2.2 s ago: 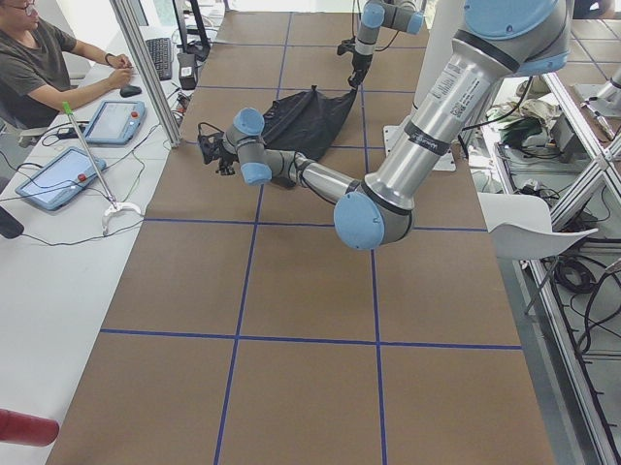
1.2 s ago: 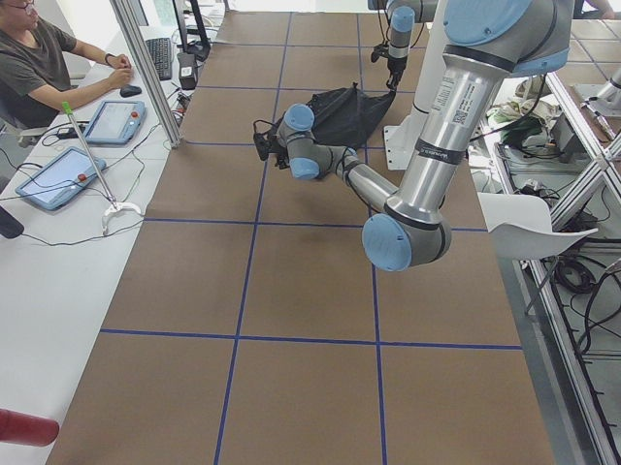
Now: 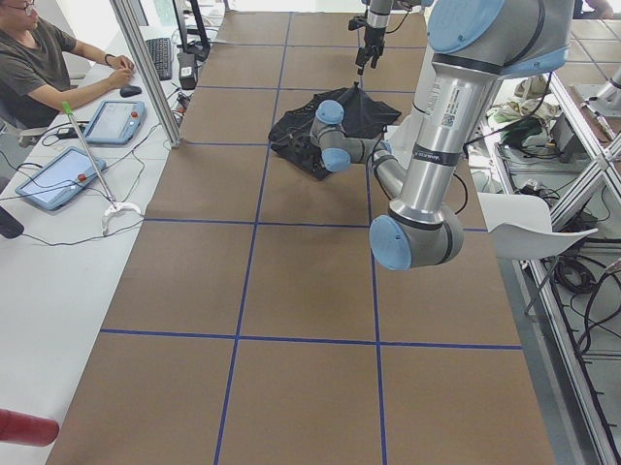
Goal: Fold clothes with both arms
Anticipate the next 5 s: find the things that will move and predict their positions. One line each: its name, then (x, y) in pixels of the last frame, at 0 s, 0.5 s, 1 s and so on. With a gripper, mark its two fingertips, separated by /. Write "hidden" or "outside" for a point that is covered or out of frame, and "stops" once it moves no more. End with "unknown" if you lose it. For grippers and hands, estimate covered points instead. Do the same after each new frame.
black shirt: (332, 127) (332, 127) (332, 127) (332, 127) (332, 127) (329, 126) (327, 126) (306, 134) (282, 145) (273, 149) (270, 150)
robot's left gripper: (312, 170)/(306, 160) (312, 173)/(307, 163) (314, 175)/(309, 166) (322, 177)/(317, 168) (325, 179)/(320, 170) (323, 175)/(322, 173) (307, 167)/(307, 167) (259, 158)/(259, 157) (211, 162)/(211, 162) (201, 153)/(201, 145) (220, 159)/(220, 142)
robot's right gripper: (361, 74)/(372, 67) (357, 73)/(370, 67) (357, 74)/(369, 67) (356, 74)/(368, 67) (355, 73)/(368, 67) (355, 74)/(367, 68) (353, 74)/(366, 67) (351, 72)/(364, 66) (347, 71)/(359, 66) (339, 84)/(352, 77) (339, 93)/(348, 85)

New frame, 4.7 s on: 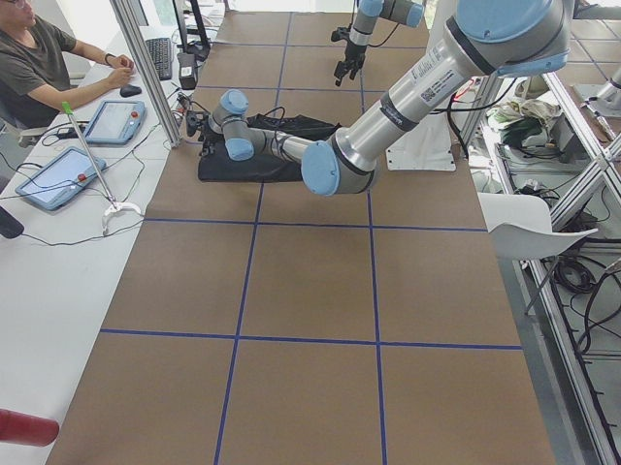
black shirt: (270, 150) (270, 150) (270, 150) (270, 150) (270, 150) (270, 150) (270, 150) (271, 150) (278, 147) (285, 145) (285, 144)
robot's left gripper: (206, 151)/(206, 137) (229, 168)/(229, 151) (245, 182)/(244, 164) (247, 184)/(247, 166) (248, 184)/(247, 166) (248, 184)/(247, 166) (248, 184)/(247, 165) stops
robot's right gripper: (337, 89)/(350, 83) (340, 98)/(346, 87) (340, 119)/(335, 105) (336, 126)/(330, 118) (336, 129)/(332, 123) (339, 131)/(334, 125) (337, 128)/(336, 128) (334, 119)/(334, 119) (351, 117)/(351, 117) (352, 118)/(351, 111) (340, 119)/(337, 105)

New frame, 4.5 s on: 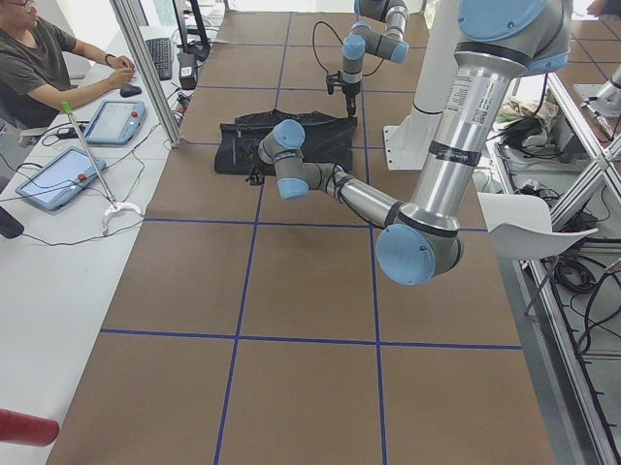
black shirt: (285, 144) (285, 144) (285, 144) (285, 144) (285, 144) (286, 144) (295, 140) (304, 137) stops
robot's right gripper: (351, 118)/(350, 110) (339, 120)/(336, 106) (334, 124)/(329, 112) (340, 124)/(334, 115) (342, 124)/(337, 117) (338, 120)/(338, 120) (339, 115)/(339, 115) (355, 112)/(355, 111) (352, 115)/(349, 102) (340, 123)/(336, 107) (336, 123)/(332, 107)

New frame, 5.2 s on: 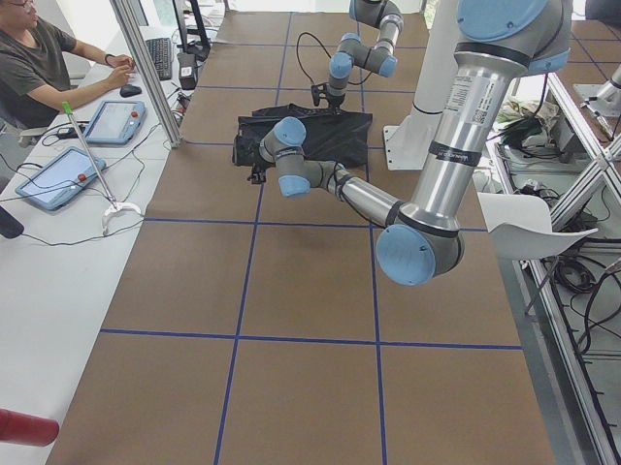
robot's right gripper: (335, 123)/(332, 106) (335, 121)/(331, 104) (333, 109)/(328, 93) (335, 97)/(330, 81) (327, 115)/(322, 98) (325, 119)/(320, 102) (319, 116)/(313, 99) (306, 115)/(301, 98) (295, 106)/(289, 90) (287, 106)/(283, 89) (283, 122)/(279, 105)

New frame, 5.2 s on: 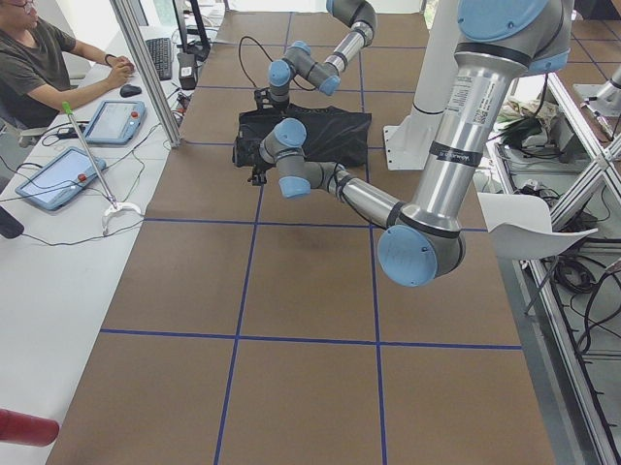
robot's right gripper: (284, 124)/(280, 107) (282, 118)/(277, 101) (281, 103)/(275, 86) (286, 100)/(287, 83) (310, 107)/(324, 98) (334, 107)/(350, 104) (346, 113)/(362, 110) (354, 117)/(367, 113) (353, 117)/(366, 114) (353, 117)/(364, 114) (357, 117)/(359, 117)

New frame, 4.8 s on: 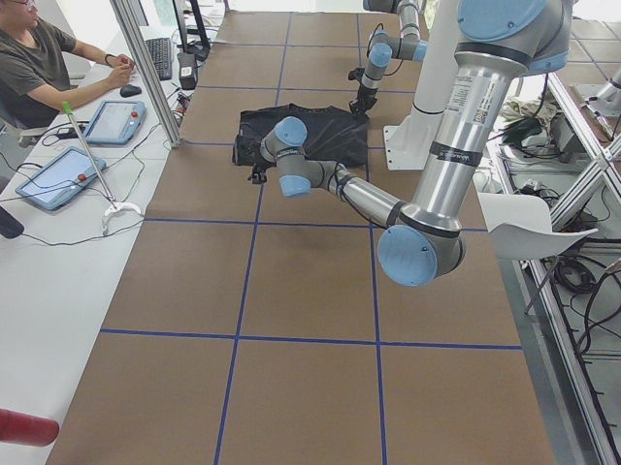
robot's left gripper: (250, 178)/(249, 160) (250, 178)/(249, 159) (259, 170)/(256, 151) (301, 152)/(295, 135) (342, 163)/(334, 147) (366, 169)/(358, 155) (368, 166)/(361, 153) (366, 161)/(362, 156) (368, 149)/(368, 148) (375, 137)/(374, 136) (340, 129)/(340, 128)
robot's right gripper: (355, 118)/(362, 116) (358, 117)/(359, 117) (358, 113)/(359, 113) (358, 112)/(359, 112) (359, 113)/(360, 112) (359, 112)/(360, 112) (359, 112)/(360, 112) (359, 112)/(360, 111) (359, 111)/(360, 110) (362, 98)/(363, 97) (336, 90)/(337, 89)

